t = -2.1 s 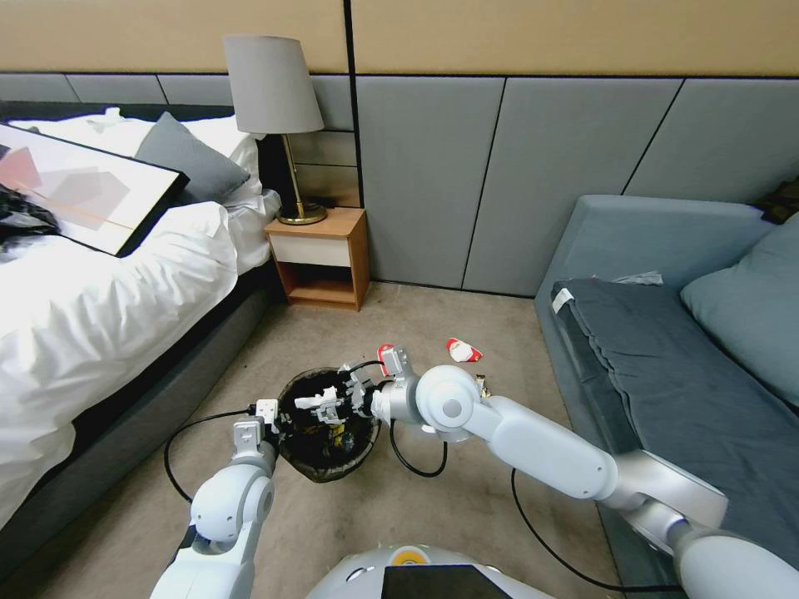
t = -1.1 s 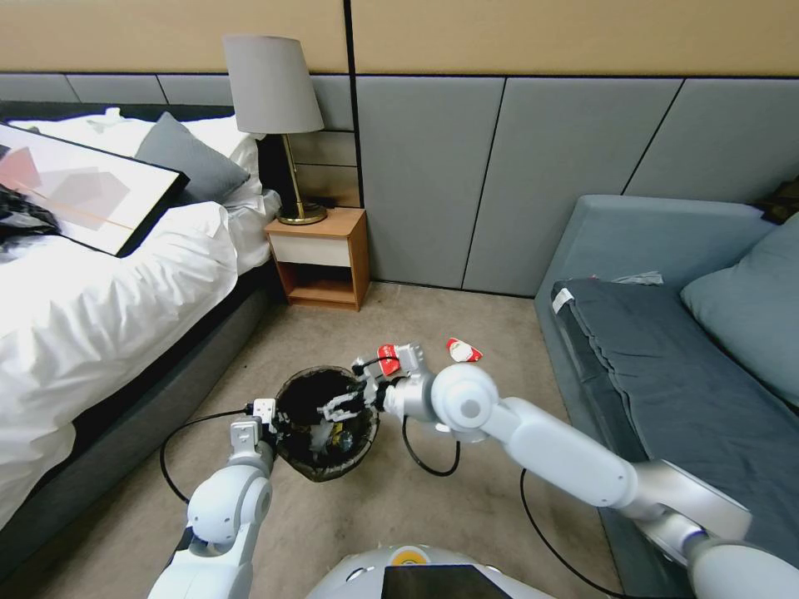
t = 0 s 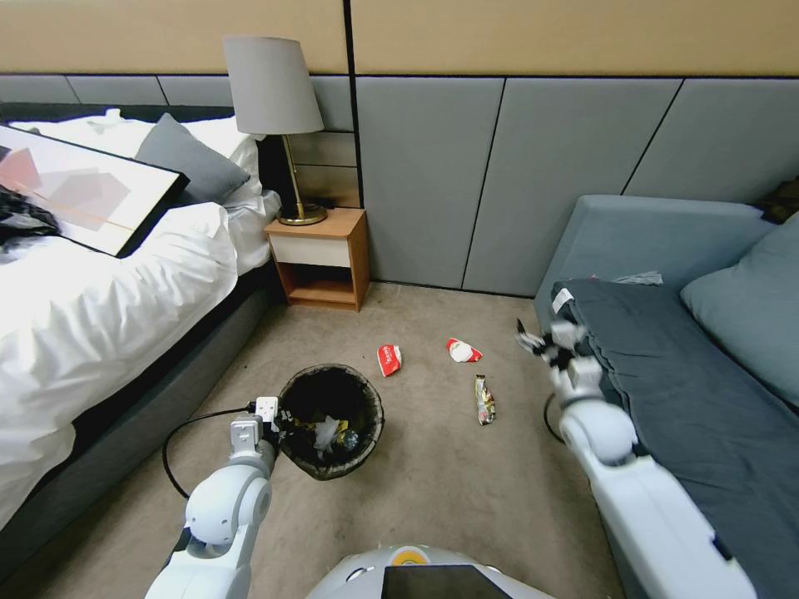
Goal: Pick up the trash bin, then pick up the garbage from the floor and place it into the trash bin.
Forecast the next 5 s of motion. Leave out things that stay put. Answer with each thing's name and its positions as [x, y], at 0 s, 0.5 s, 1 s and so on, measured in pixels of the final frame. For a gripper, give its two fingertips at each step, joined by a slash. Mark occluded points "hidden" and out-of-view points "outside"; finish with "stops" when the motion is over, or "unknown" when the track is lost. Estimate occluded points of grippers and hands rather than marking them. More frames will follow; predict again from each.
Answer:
long colorful snack wrapper: [484, 399] [484, 399] [484, 399] [484, 399] [484, 399] [485, 400] [487, 406] [490, 419] [494, 434] [499, 448] [503, 463]
crushed red and white paper cup: [463, 351] [463, 351] [463, 351] [463, 351] [463, 351] [464, 351] [465, 355] [467, 365] [470, 374] [472, 384] [475, 393]
robot's right gripper: [557, 308]/[513, 315] [598, 363]/[550, 359] [602, 373]/[553, 367] [595, 370]/[548, 365] [590, 368]/[544, 363] [585, 368]/[539, 363] [582, 368]/[537, 363] stops

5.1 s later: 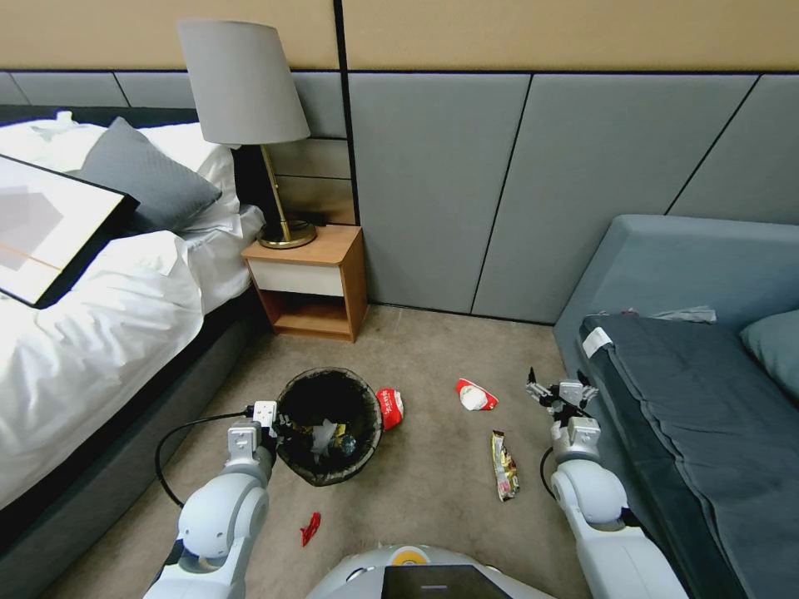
long colorful snack wrapper: [504, 465] [504, 465] [504, 465] [504, 465] [504, 465] [504, 465] [503, 465] [503, 461] [503, 456] [503, 451] [493, 412]
robot's right gripper: [573, 374]/[528, 373] [535, 382]/[499, 387] [505, 402]/[474, 409] [499, 424]/[469, 430] [509, 442]/[479, 447] [506, 449]/[476, 454] [505, 454]/[486, 457] [496, 457]/[493, 457] [495, 456]/[495, 456] [497, 437]/[497, 437] [491, 398]/[491, 398]

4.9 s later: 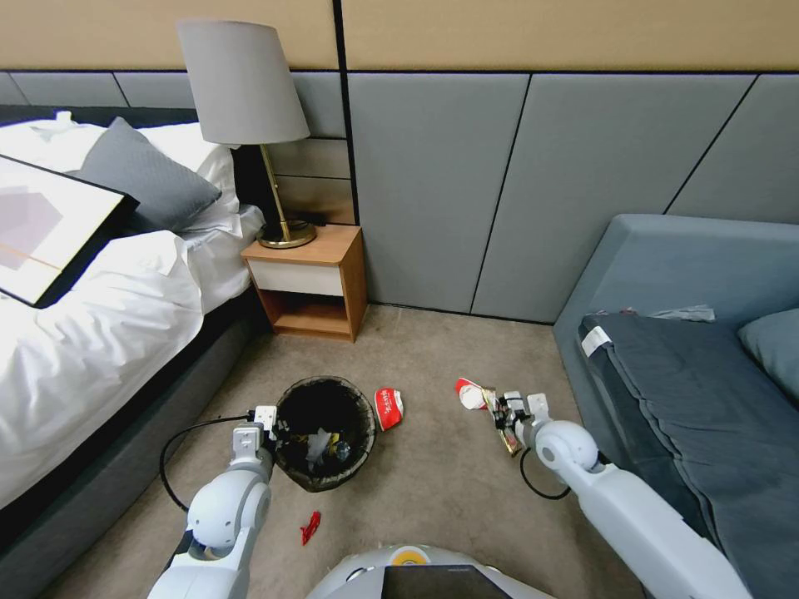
long colorful snack wrapper: [502, 422] [459, 373] [366, 343] [339, 380] [335, 412] [335, 421] [337, 433] [336, 433] [333, 433] stops
robot's right gripper: [494, 409]/[493, 409] [447, 362]/[447, 362] [374, 331]/[374, 331] [328, 383]/[328, 383] [326, 412]/[325, 412] [331, 410]/[322, 417] [343, 398]/[316, 417] [357, 370]/[324, 389] [471, 313]/[436, 322] [543, 332]/[503, 337] [548, 371]/[509, 373]

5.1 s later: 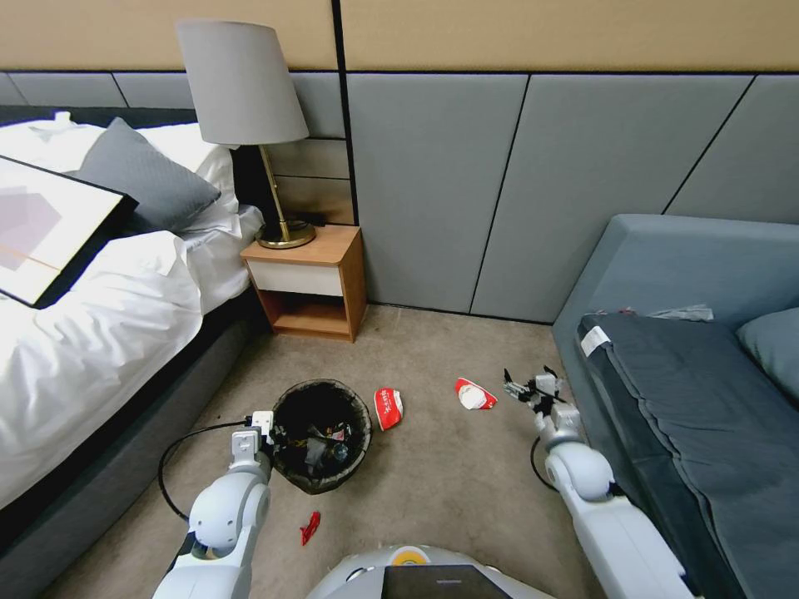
robot's right gripper: [544, 367]/[505, 370] [507, 363]/[475, 371] [486, 390]/[458, 395] [484, 393]/[457, 397] [481, 392]/[455, 397] [488, 393]/[462, 398] [496, 384]/[469, 389] [492, 394]/[466, 398] [500, 399]/[474, 403] [503, 398]/[477, 401] [497, 401]/[471, 404]

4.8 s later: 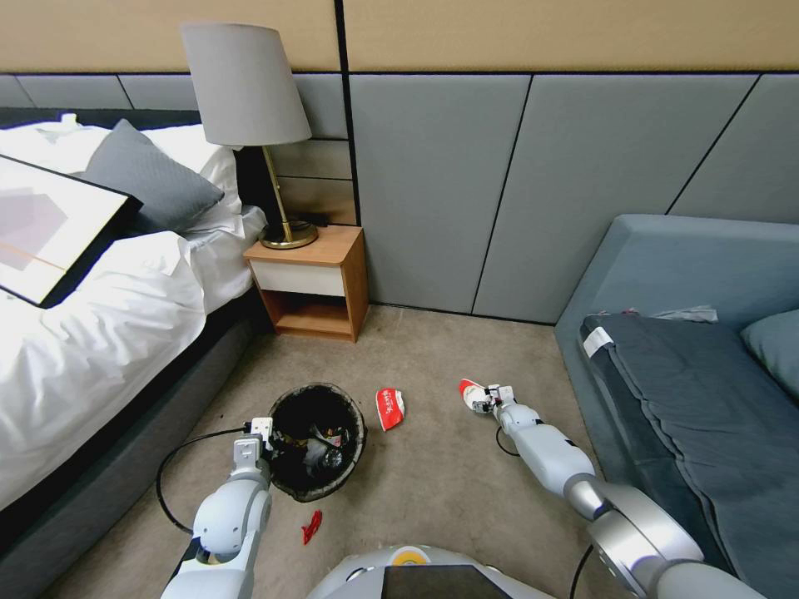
black trash bin: [316, 442] [316, 443] [316, 444] [316, 444] [317, 446] [323, 447] [333, 431] [336, 423] [331, 419] [329, 417] [326, 416]
crumpled white tissue: [315, 452] [315, 453] [315, 453] [315, 453] [316, 453] [320, 451] [331, 429] [334, 420] [331, 416] hidden hidden
long colorful snack wrapper: [327, 439] [327, 440] [327, 441] [327, 441] [328, 442] [335, 442] [348, 421] [353, 414] [349, 411] stops
crushed red and white paper cup: [477, 396] [478, 395] [478, 393] [482, 392] [499, 367] [471, 323] [408, 297] [346, 317] [313, 367] [315, 386] [318, 404]
robot's left gripper: [275, 434]/[275, 434] [276, 435]/[276, 435] [276, 435]/[276, 435] [276, 436]/[276, 436] [276, 433]/[276, 433] [283, 424]/[283, 424] [288, 405]/[288, 405] [286, 395]/[286, 395] [281, 389]/[281, 389] stops
robot's right gripper: [499, 399]/[473, 403] [492, 399]/[470, 403] [488, 400]/[481, 401] [486, 400]/[486, 400] [504, 375]/[504, 375] [472, 328]/[472, 328] [407, 308]/[407, 308] [354, 337]/[354, 337] [335, 384]/[335, 385] [349, 395]/[349, 395] [352, 397]/[348, 400]

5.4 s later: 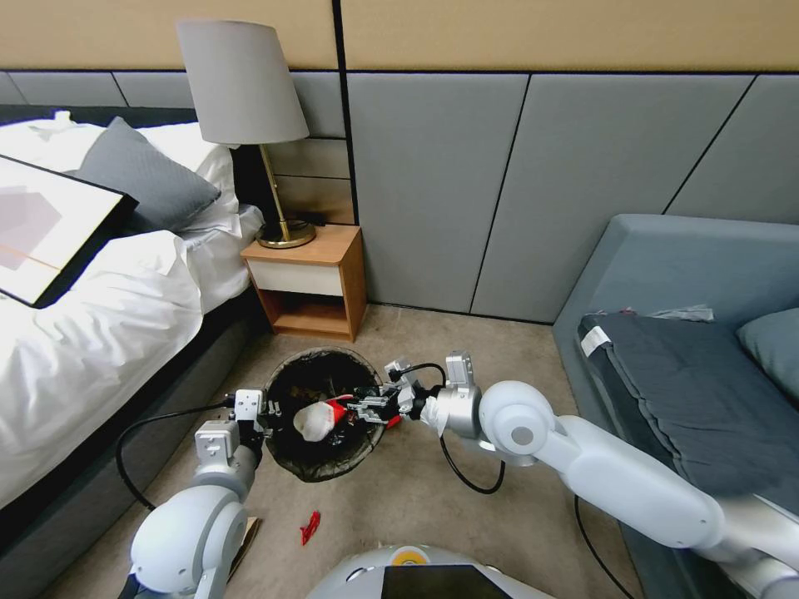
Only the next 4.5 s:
robot's right gripper: [358, 390]/[339, 402] [371, 370]/[338, 390] [488, 271]/[448, 284] [581, 296]/[531, 303] [580, 317]/[532, 319] [575, 317]/[527, 320] [569, 321]/[522, 324] [564, 322]/[518, 325] [535, 333]/[497, 336] [513, 357]/[481, 361]

